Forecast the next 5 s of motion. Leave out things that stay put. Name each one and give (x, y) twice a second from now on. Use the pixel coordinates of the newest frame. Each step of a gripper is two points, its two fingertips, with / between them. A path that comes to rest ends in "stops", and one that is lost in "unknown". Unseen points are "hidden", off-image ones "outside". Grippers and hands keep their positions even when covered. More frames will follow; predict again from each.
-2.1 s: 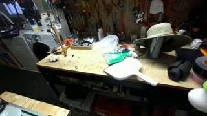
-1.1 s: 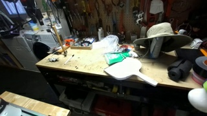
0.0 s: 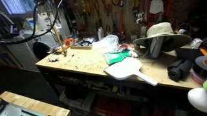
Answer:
white plastic dustpan: (127, 70) (127, 70) (127, 70) (127, 70) (127, 70) (127, 70) (127, 70) (127, 70) (127, 70) (127, 70) (132, 73)
gripper: (76, 26)/(71, 20) (94, 38)/(90, 31) (105, 53)/(102, 45) (105, 51)/(102, 43) (109, 53)/(106, 45) (118, 66)/(114, 57) (127, 75)/(120, 65) (131, 80)/(123, 70) (130, 80)/(124, 73) (130, 78)/(129, 77) (132, 77)/(131, 76)

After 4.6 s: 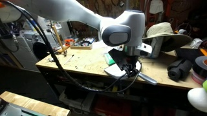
white plastic dustpan: (127, 70) (133, 74) (137, 78) (134, 80) (123, 81) (107, 80) (96, 75) (87, 69) (86, 60) (91, 58) (97, 61)
gripper: (130, 78)/(129, 76) (133, 78)/(132, 77) (138, 84)/(137, 83) (136, 87)/(135, 86) (126, 88)/(125, 87) (110, 87)/(109, 86) (97, 78)/(96, 77) (89, 70)/(88, 69) (87, 59)/(86, 58) (96, 57)/(95, 57) (100, 60)/(99, 59)

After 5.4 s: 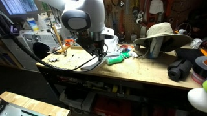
white plastic dustpan: (97, 61) (95, 60) (93, 59) (92, 60) (91, 60) (91, 60) (91, 59) stops
gripper: (100, 61)/(100, 60) (99, 61)/(98, 61) (97, 60)/(97, 60) (96, 61)/(95, 61) (95, 61)/(94, 61) (95, 61)/(94, 60) (93, 61)/(92, 61) stops

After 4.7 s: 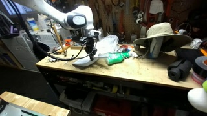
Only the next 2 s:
gripper: (92, 60)/(92, 60) (94, 60)/(92, 60) (96, 56)/(90, 54) (86, 47)/(79, 45) (82, 45)/(74, 43)

